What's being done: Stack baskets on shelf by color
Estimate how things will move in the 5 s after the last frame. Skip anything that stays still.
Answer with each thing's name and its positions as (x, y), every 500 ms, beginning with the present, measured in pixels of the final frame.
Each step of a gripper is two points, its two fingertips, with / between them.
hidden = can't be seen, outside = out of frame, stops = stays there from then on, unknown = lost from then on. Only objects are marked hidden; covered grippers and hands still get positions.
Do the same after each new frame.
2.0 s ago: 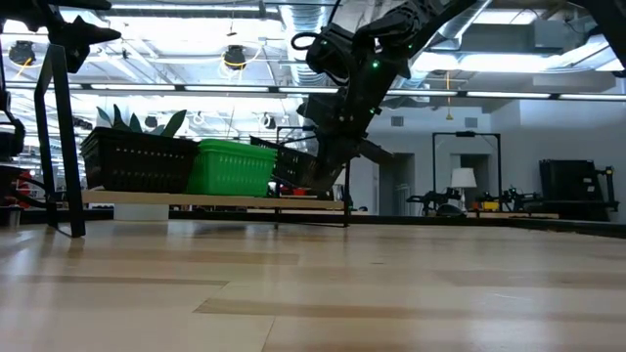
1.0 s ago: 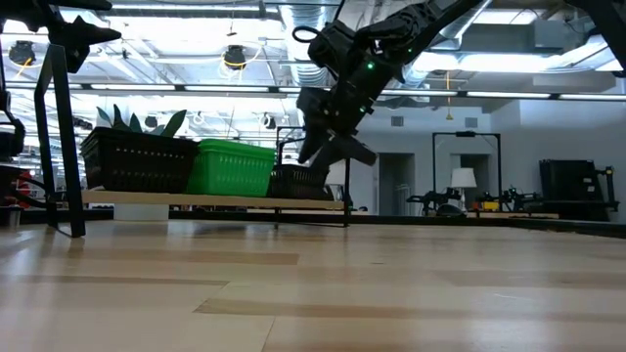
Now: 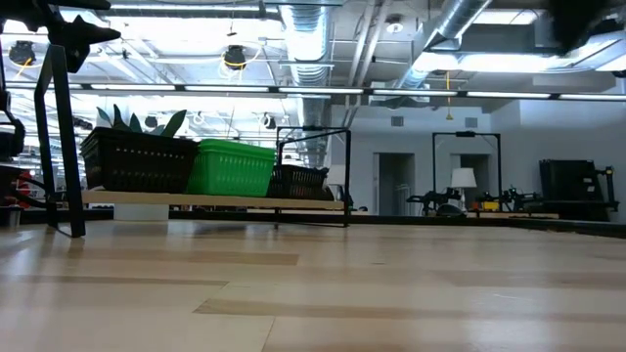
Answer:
black slotted basket: hidden hidden hidden hidden (606, 45) (360, 142) (290, 70) (294, 130) (288, 140) (285, 149) (290, 155)
robot's right gripper: (541, 48)/(548, 61) outside outside outside outside (347, 118)/(347, 118) (303, 66)/(303, 66) (313, 125)/(313, 125) (305, 136)/(305, 136) (303, 145)/(303, 144) (304, 149)/(304, 149)

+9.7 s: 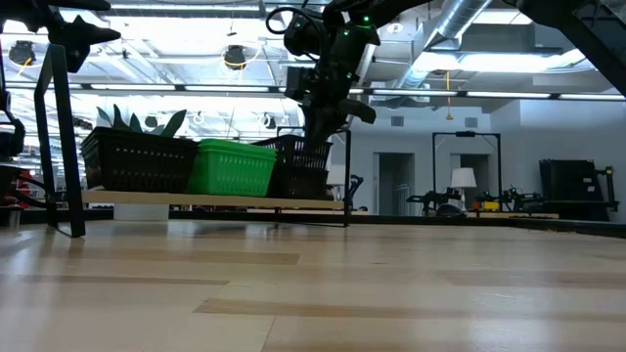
black slotted basket: (290, 154) (291, 156) (293, 158) (293, 160) (290, 163) (289, 165) (289, 168) (290, 172) (290, 178) stops
robot's right gripper: (308, 152)/(304, 150) (307, 152)/(304, 150) (307, 152)/(304, 150) (303, 151)/(293, 145) (296, 128)/(292, 124) (303, 149)/(299, 146) (287, 129)/(286, 127) (297, 158)/(296, 155) (272, 116)/(273, 116) outside outside

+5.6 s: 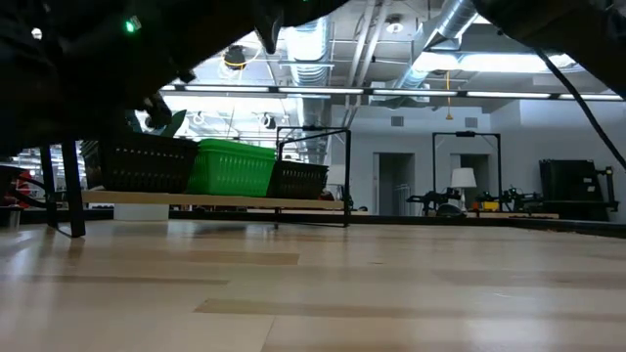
black slotted basket: hidden hidden hidden hidden hidden hidden (368, 216) (368, 216) (368, 216) (374, 196) (351, 103)
robot's left gripper: (115, 39)/(105, 11) (114, 41)/(105, 13) (97, 47)/(85, 17) outside outside outside (304, 144)/(304, 144) outside outside outside outside
robot's right gripper: outside/(16, 134) outside/(27, 200) outside outside outside outside outside outside (333, 70)/(331, 98) (387, 265)/(371, 240) (377, 48)/(377, 48)

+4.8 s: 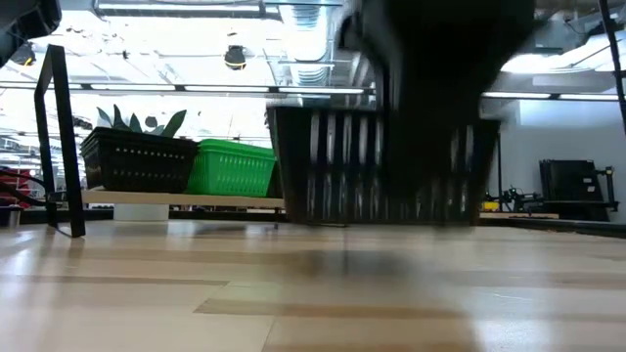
black slotted basket: (383, 166) (303, 8) (279, 68) (277, 119) (284, 142) (286, 149) (288, 157) (292, 162) stops
robot's right gripper: (407, 195)/(406, 195) (330, 13)/(330, 13) (293, 82)/(293, 82) (293, 130)/(293, 129) (300, 151)/(299, 150) (298, 162)/(297, 162) (302, 167)/(301, 166) (307, 169)/(301, 166) (303, 150)/(291, 144) (300, 74)/(295, 76) (278, 125)/(282, 123)

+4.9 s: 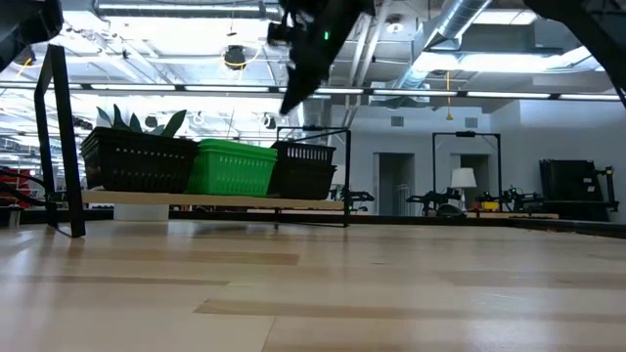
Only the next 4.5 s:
black slotted basket: (295, 161) (296, 171) stops
robot's right gripper: (278, 109)/(281, 110) (291, 162)/(294, 158) (296, 53)/(298, 54) outside outside (487, 21)/(479, 37) (501, 42)/(490, 58) (519, 31)/(503, 46) (498, 76)/(489, 88) (499, 78)/(490, 90)

